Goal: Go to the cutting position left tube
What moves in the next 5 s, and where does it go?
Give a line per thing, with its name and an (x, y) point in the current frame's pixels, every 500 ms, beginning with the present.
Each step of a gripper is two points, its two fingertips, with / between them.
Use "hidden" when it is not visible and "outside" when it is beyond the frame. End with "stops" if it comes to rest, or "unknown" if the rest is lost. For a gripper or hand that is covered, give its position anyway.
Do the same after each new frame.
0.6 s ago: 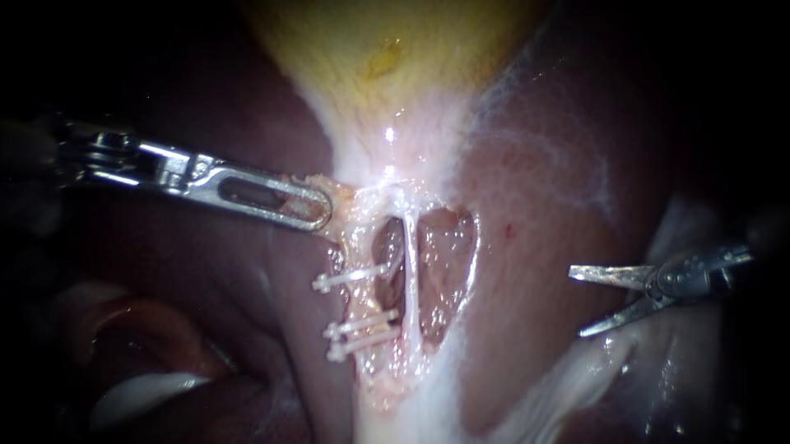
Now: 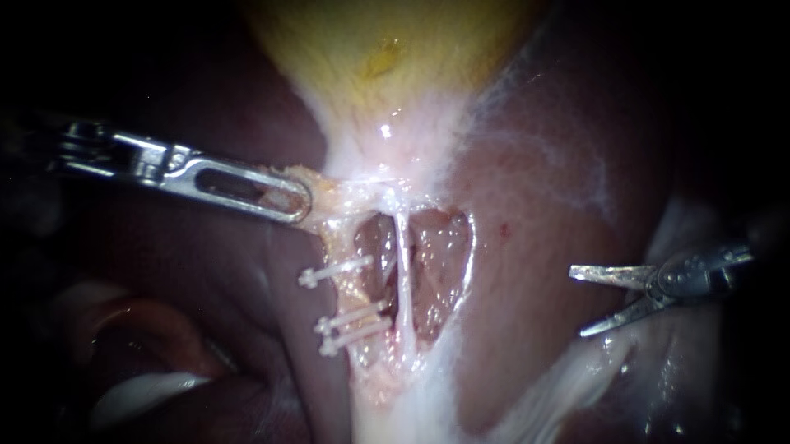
left gripper: (311, 205)/(307, 197) (303, 201)/(299, 194) (295, 197)/(291, 190) (295, 199)/(291, 192) (296, 202)/(292, 195) stops
right gripper: (570, 271)/(579, 333) (565, 271)/(573, 334) (559, 270)/(568, 334) (516, 266)/(524, 330) (464, 262)/(468, 324) (422, 261)/(428, 320) (397, 263)/(401, 320) (379, 266)/(377, 321) (360, 269)/(353, 322) (344, 271)/(329, 321) (329, 272)/(306, 320)

